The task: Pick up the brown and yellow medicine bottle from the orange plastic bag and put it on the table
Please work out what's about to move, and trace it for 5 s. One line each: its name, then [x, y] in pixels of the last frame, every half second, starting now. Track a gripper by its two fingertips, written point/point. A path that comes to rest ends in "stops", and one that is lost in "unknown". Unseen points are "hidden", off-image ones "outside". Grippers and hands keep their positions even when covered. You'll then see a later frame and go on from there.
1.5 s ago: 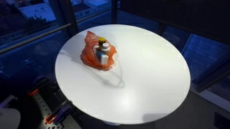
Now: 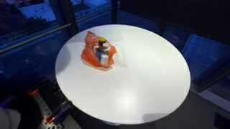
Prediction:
gripper: outside [83, 10]/[68, 5] [91, 22]/[77, 16] [91, 20]/[78, 14] [91, 21]/[78, 14] [96, 22]/[84, 16] [102, 31]/[93, 25] [106, 37]/[98, 31] [107, 41]/[99, 36] [106, 42]/[98, 37] [103, 43]/[100, 41]

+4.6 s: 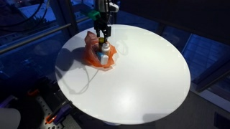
brown and yellow medicine bottle: [102, 45] [102, 45] [103, 40] [108, 32] [118, 28] [130, 36] [133, 52] [131, 61] stops
gripper: [105, 42]/[99, 37] [103, 43]/[100, 41] [104, 38]/[101, 35] [108, 27]/[104, 25] [119, 23]/[116, 21] [132, 32]/[128, 28] [135, 49]/[132, 45] [132, 59]/[130, 55] [132, 59]/[128, 53] [128, 48]/[121, 40] [119, 33]/[110, 28]

